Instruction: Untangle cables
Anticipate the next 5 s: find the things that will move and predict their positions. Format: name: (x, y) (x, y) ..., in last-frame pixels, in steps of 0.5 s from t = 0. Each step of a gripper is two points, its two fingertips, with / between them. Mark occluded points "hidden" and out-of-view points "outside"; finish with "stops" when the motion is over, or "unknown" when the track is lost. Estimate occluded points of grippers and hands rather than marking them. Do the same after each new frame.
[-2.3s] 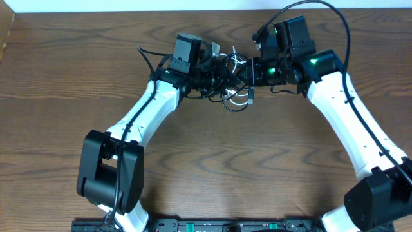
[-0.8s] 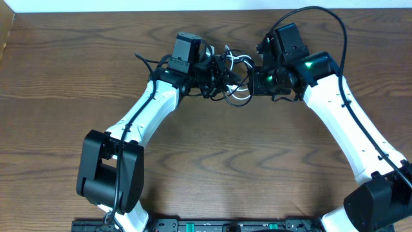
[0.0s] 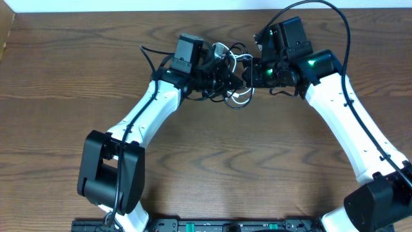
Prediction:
black cable: (236, 77) (241, 79) (247, 81) (243, 91) (231, 83) (230, 84) (228, 73) (226, 72) (228, 72) (227, 75) (238, 82)
white cable: (238, 76) (244, 77) (250, 78) (245, 94) (234, 81) (235, 79) (231, 68) (228, 65) (231, 67) (230, 71) (237, 86)
robot's left gripper: (242, 85)/(244, 84) (259, 91)/(260, 90) (256, 84)/(257, 83) (244, 94)/(245, 93) (232, 86)/(233, 85) (234, 84)/(234, 82) (234, 73)/(234, 71) (233, 73)/(233, 71) (235, 74)/(235, 72) (236, 75)/(236, 73) (233, 78)/(235, 68)
robot's right gripper: (245, 75)/(245, 75) (253, 73)/(254, 73) (261, 79)/(261, 79) (254, 94)/(261, 95) (257, 86)/(274, 89) (255, 81)/(272, 84) (245, 78)/(265, 77) (243, 70)/(260, 67) (249, 71)/(260, 55) (236, 77)/(237, 75) (255, 79)/(255, 79)

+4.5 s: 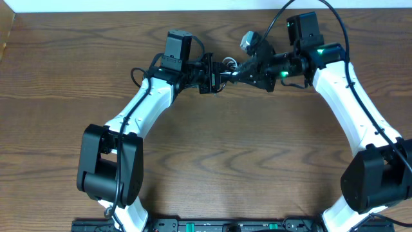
black cable: (227, 75) (237, 81) (247, 87) (256, 88) (257, 88) (259, 90) (249, 90) (241, 94) (239, 108) (236, 85) (233, 87)
white cable: (230, 70) (237, 85) (244, 95) (252, 90) (253, 91) (256, 93) (245, 91) (238, 94) (244, 105) (240, 89) (236, 89)
robot's left gripper: (237, 75)/(236, 73) (234, 76)/(235, 70) (218, 98)/(237, 86) (210, 90)/(229, 84) (236, 109)/(249, 102) (250, 117)/(258, 108) (250, 113)/(251, 112) (226, 99)/(226, 99) (232, 94)/(233, 94) (237, 68)/(238, 67) (237, 63)/(237, 62)
robot's right gripper: (235, 77)/(237, 74) (252, 78)/(252, 78) (271, 83)/(271, 83) (269, 87)/(269, 87) (270, 88)/(270, 88) (270, 87)/(270, 87) (270, 88)/(270, 88) (286, 75)/(294, 77) (257, 86)/(269, 87) (252, 83)/(262, 83) (237, 74)/(246, 71)

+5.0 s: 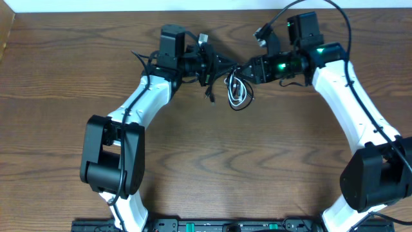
black cable: (233, 87) (236, 86) (238, 85) (242, 83) (248, 83) (252, 85) (251, 87) (251, 90) (252, 99) (252, 100) (251, 80)
white cable: (236, 89) (242, 87) (247, 84) (250, 83) (254, 87) (255, 91) (255, 94) (255, 97) (256, 103) (257, 102) (259, 83)
robot's left gripper: (237, 63)/(237, 62) (242, 64)/(243, 63) (244, 65)/(244, 63) (244, 64)/(244, 63) (224, 76)/(229, 69) (244, 83)/(251, 80) (246, 82)/(250, 81) (247, 92)/(250, 91) (247, 97)/(248, 97) (209, 99)/(210, 99) (165, 92)/(166, 92)
robot's right gripper: (237, 74)/(246, 71) (236, 76)/(244, 74) (243, 74)/(248, 72) (244, 72)/(244, 72) (258, 73)/(258, 73) (251, 74)/(251, 74) (250, 76)/(250, 76) (247, 75)/(247, 75) (257, 79)/(257, 79) (295, 99)/(295, 99) (326, 71)/(326, 71)

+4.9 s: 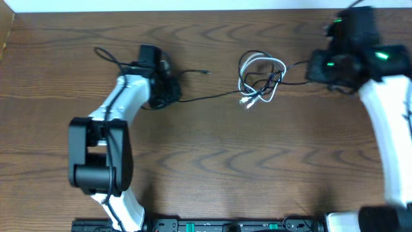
black cable: (252, 77) (245, 92) (239, 103) (234, 106) (235, 106) (235, 102) (236, 92) (243, 85) (254, 90) (263, 101) (266, 102)
white cable: (260, 80) (255, 96) (250, 105) (245, 104) (246, 103) (248, 96) (248, 79) (245, 72) (256, 75) (268, 87) (271, 89)
robot's left gripper: (175, 97)/(176, 96) (127, 92)/(128, 91) (158, 94)/(167, 92) (197, 78)/(222, 82) (221, 96)/(238, 100) (231, 96)/(232, 96) (236, 62)/(236, 62) (242, 51)/(242, 51) (243, 38)/(243, 38) (218, 42)/(218, 42) (237, 72)/(250, 65)
robot's right gripper: (317, 70)/(317, 70) (355, 77)/(355, 77) (294, 85)/(310, 88) (287, 81)/(307, 82) (288, 81)/(306, 82) (288, 78)/(302, 79) (257, 66)/(269, 64) (245, 67)/(258, 67) (258, 72)/(259, 72) (271, 84)/(278, 85) (273, 85)/(284, 87)

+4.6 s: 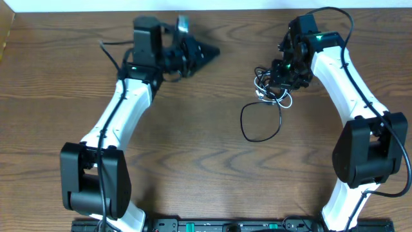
black cable: (265, 103) (267, 102) (268, 101) (267, 101) (259, 106) (251, 111) (243, 114) (237, 109) (230, 104) (225, 97) (220, 87)
white cable: (270, 90) (271, 89) (272, 89) (270, 90) (258, 96) (246, 103) (234, 106) (228, 97) (222, 88) (217, 79) (212, 69)
robot's left gripper: (219, 55)/(220, 54) (240, 73)/(253, 65) (251, 78)/(258, 71) (258, 75)/(259, 74) (263, 73)/(263, 72) (254, 76)/(254, 76) (238, 89)/(238, 89) (238, 79)/(239, 79) (238, 54)/(239, 54) (232, 49)/(233, 49) (227, 39)/(227, 38)
robot's right gripper: (270, 85)/(278, 86) (278, 83)/(290, 86) (293, 80)/(305, 83) (293, 80)/(305, 83) (268, 76)/(278, 77) (267, 73)/(278, 74) (263, 75)/(279, 77) (249, 91)/(266, 88) (246, 87)/(263, 82) (230, 80)/(239, 62) (225, 58)/(226, 57)

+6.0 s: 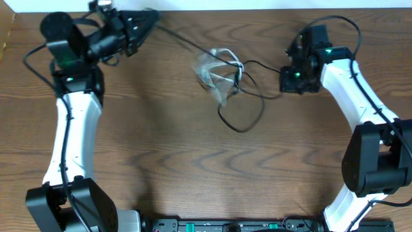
black cable: (237, 84) (250, 95) (246, 102) (250, 107) (250, 112) (247, 116) (247, 116) (244, 115) (239, 114) (234, 113) (229, 114)
white cable: (220, 73) (253, 88) (250, 90) (252, 94) (254, 95) (255, 95) (256, 94) (254, 81) (247, 61) (234, 52) (220, 48)
robot's left gripper: (155, 17)/(155, 16) (152, 42)/(152, 41) (193, 61)/(194, 61) (206, 82)/(207, 82) (196, 111)/(214, 106) (226, 78)/(246, 85) (255, 96)/(266, 103) (258, 69)/(259, 69) (239, 18)/(240, 18) outside outside
robot's right gripper: (285, 88)/(285, 88) (301, 94)/(301, 94) (288, 83)/(300, 84) (266, 71)/(289, 69) (267, 73)/(294, 70) (288, 70)/(315, 73) (288, 71)/(315, 74) (286, 71)/(310, 73) (276, 65)/(296, 66) (260, 71)/(282, 65) (225, 80)/(241, 61)

